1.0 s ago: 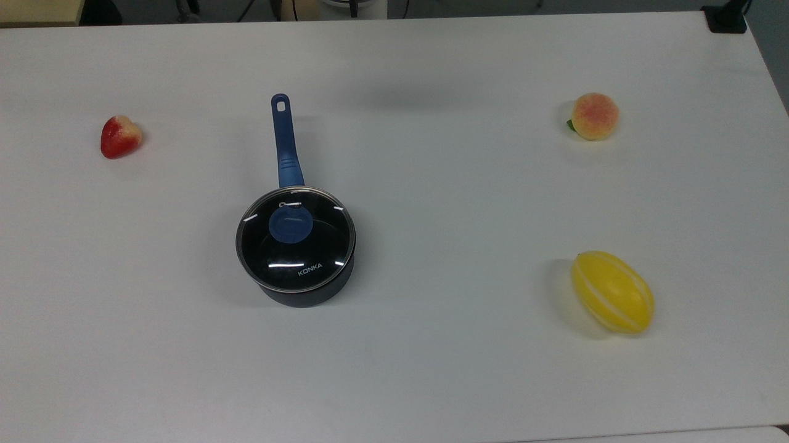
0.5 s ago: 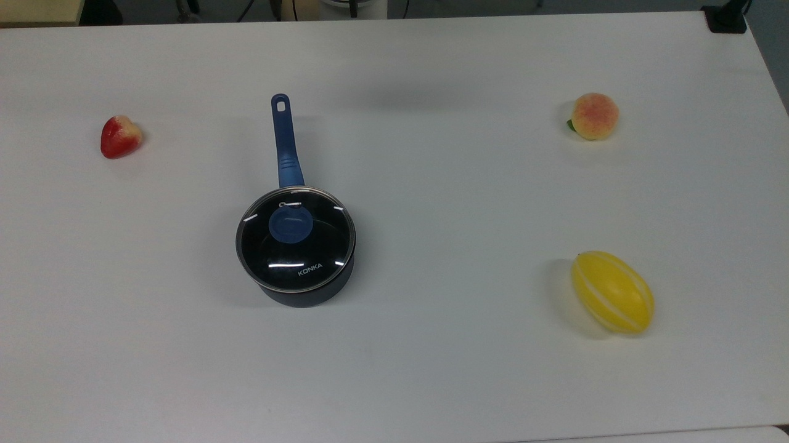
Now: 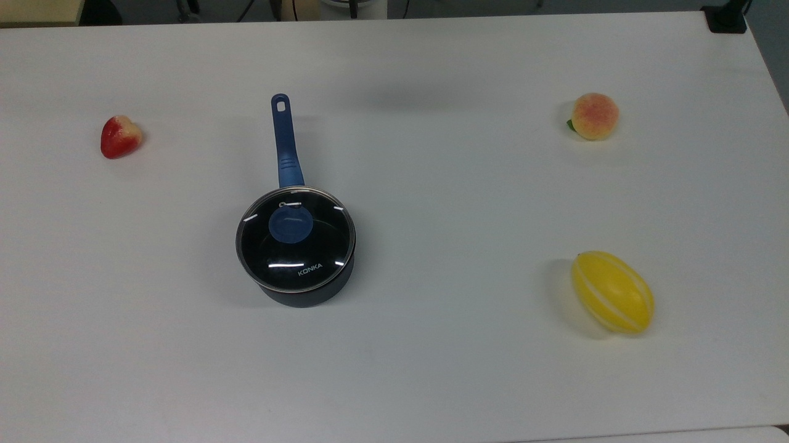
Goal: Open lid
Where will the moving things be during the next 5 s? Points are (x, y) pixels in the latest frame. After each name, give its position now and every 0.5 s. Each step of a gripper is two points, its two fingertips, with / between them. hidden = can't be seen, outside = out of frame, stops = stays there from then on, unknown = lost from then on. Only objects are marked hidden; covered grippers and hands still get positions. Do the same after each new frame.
glass lid with blue knob: (296, 239) (296, 239) (296, 239) (296, 239) (296, 239) (296, 239) (296, 239) (296, 238) (293, 231) (289, 216) (295, 185)
gripper: (281, 14)/(351, 13) (275, 57)/(345, 57) (261, 102)/(330, 104) (254, 152)/(321, 156) (252, 185)/(315, 193) (256, 209)/(318, 219) (266, 221)/(324, 231) (278, 228)/(316, 235) (282, 230)/(312, 235) (275, 212)/(305, 217) (279, 177)/(308, 183)

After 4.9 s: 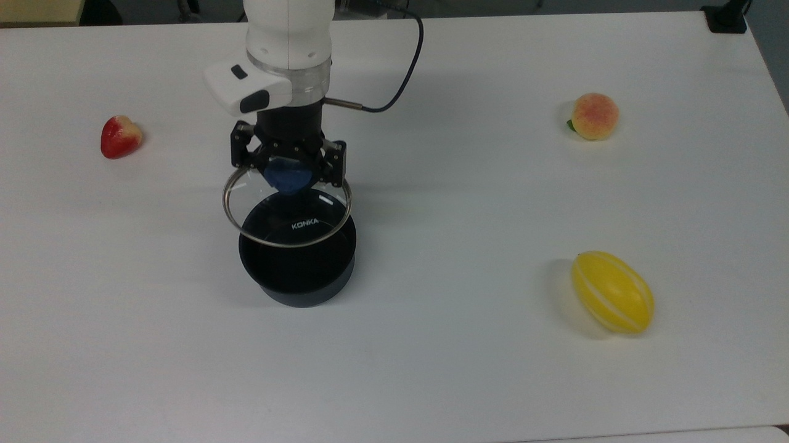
glass lid with blue knob: (287, 199) (321, 135) (363, 108) (381, 101) (374, 102) (361, 110) (356, 117) stops
gripper: (275, 192)/(305, 198) (306, 124)/(335, 129) (353, 97)/(381, 97) (373, 90)/(398, 89) (368, 94)/(391, 93) (348, 99)/(370, 98) (348, 111)/(370, 109) (341, 111)/(376, 107) (335, 106)/(384, 102) (340, 72)/(398, 73) (304, 24)/(371, 31)

